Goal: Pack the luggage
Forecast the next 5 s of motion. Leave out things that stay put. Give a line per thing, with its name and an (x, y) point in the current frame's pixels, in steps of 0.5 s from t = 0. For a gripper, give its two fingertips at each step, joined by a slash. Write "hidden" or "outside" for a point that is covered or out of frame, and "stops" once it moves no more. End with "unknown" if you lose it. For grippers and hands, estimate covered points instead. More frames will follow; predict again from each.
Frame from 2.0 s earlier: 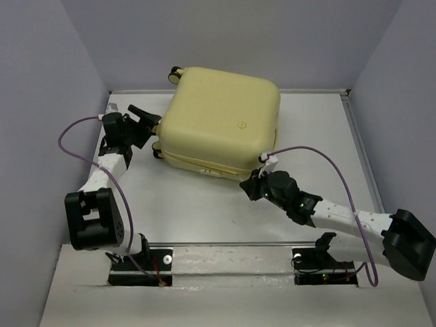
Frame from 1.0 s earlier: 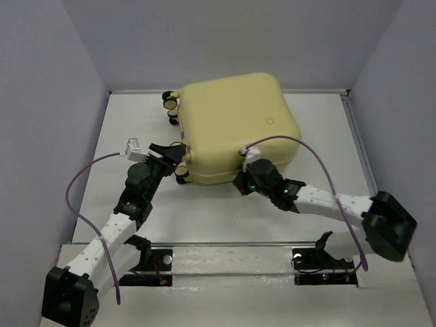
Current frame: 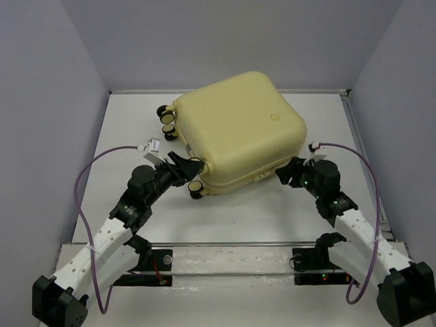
pale yellow wheeled suitcase: (238, 132) (238, 131) (238, 131) (244, 123) (259, 136) (230, 135) (236, 137) (228, 131) (218, 125) stops
robot's left gripper: (192, 165)/(202, 162) (194, 166)/(204, 163) (196, 165)/(206, 163) (191, 139)/(201, 134) (202, 160)/(212, 156) (174, 168)/(184, 162) (197, 170)/(207, 167) (223, 171)/(234, 173) (242, 166)/(253, 167) stops
robot's right gripper: (275, 170)/(285, 170) (271, 170)/(278, 170) (275, 164)/(275, 164) (222, 181)/(222, 181) (221, 199)/(221, 199) (192, 206)/(193, 204) (258, 183)/(258, 183) (274, 150)/(275, 150) (257, 175)/(260, 173) (251, 176)/(258, 173) (254, 175)/(254, 174)

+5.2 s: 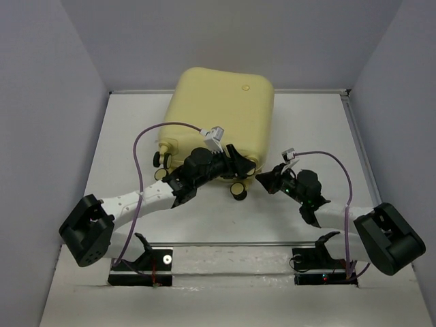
pale yellow wheeled suitcase: (218, 125) (233, 115) (236, 117) (236, 120) (236, 120) (238, 120) (252, 122) (259, 125) (256, 126) (258, 128) (259, 126)
robot's left gripper: (246, 165)/(256, 164) (267, 155)/(277, 151) (229, 142)/(249, 142) (154, 153)/(178, 150) (159, 144)/(183, 145) (165, 144)/(180, 146) (217, 169)/(230, 171) (229, 179)/(241, 181) (212, 173)/(222, 174) (217, 177)/(226, 177) (213, 162)/(213, 162)
robot's right gripper: (255, 175)/(255, 175) (237, 172)/(237, 172) (228, 179)/(228, 179) (226, 182)/(226, 182) (225, 183)/(225, 183) (225, 182)/(225, 182) (237, 174)/(237, 174) (240, 181)/(240, 181) (261, 183)/(270, 182) (266, 175)/(277, 176) (278, 176)/(292, 180)

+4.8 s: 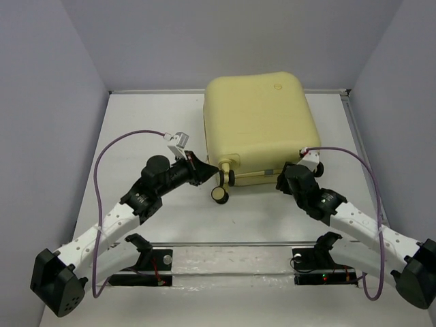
pale yellow wheeled suitcase: (260, 129) (257, 121) (255, 116) (255, 115) (255, 115) (255, 115) (254, 117) (249, 117) stops
robot's left gripper: (217, 167)/(217, 167) (215, 165)/(215, 165) (204, 167)/(221, 168) (224, 161)/(241, 161) (229, 157)/(239, 154) (229, 157)/(238, 153) (228, 161)/(236, 157) stops
robot's right gripper: (280, 176)/(289, 178) (273, 173)/(292, 175) (258, 161)/(276, 158) (258, 170)/(276, 168) (263, 167)/(281, 167) (276, 163)/(290, 168) (284, 153)/(297, 157) (275, 153)/(285, 154) (273, 157)/(281, 157) (277, 158)/(283, 158) (278, 157)/(278, 157)

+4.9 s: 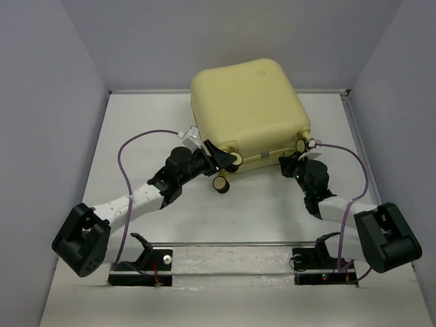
robot's left gripper: (228, 161)/(236, 157) (237, 162)/(245, 158) (230, 145)/(239, 138) (230, 159)/(237, 153) (226, 168)/(231, 163) (220, 164)/(227, 159) (209, 164)/(219, 162) (203, 185)/(211, 185) (207, 169)/(216, 169) (205, 166)/(206, 166) (194, 165)/(195, 165)
robot's right gripper: (281, 156)/(281, 156) (235, 179)/(235, 179) (207, 160)/(207, 160) (200, 188)/(212, 185) (215, 181)/(234, 175) (211, 172)/(231, 164) (216, 167)/(228, 162) (213, 167)/(225, 161) (210, 169)/(221, 162) (216, 169)/(227, 163) (222, 178)/(233, 170)

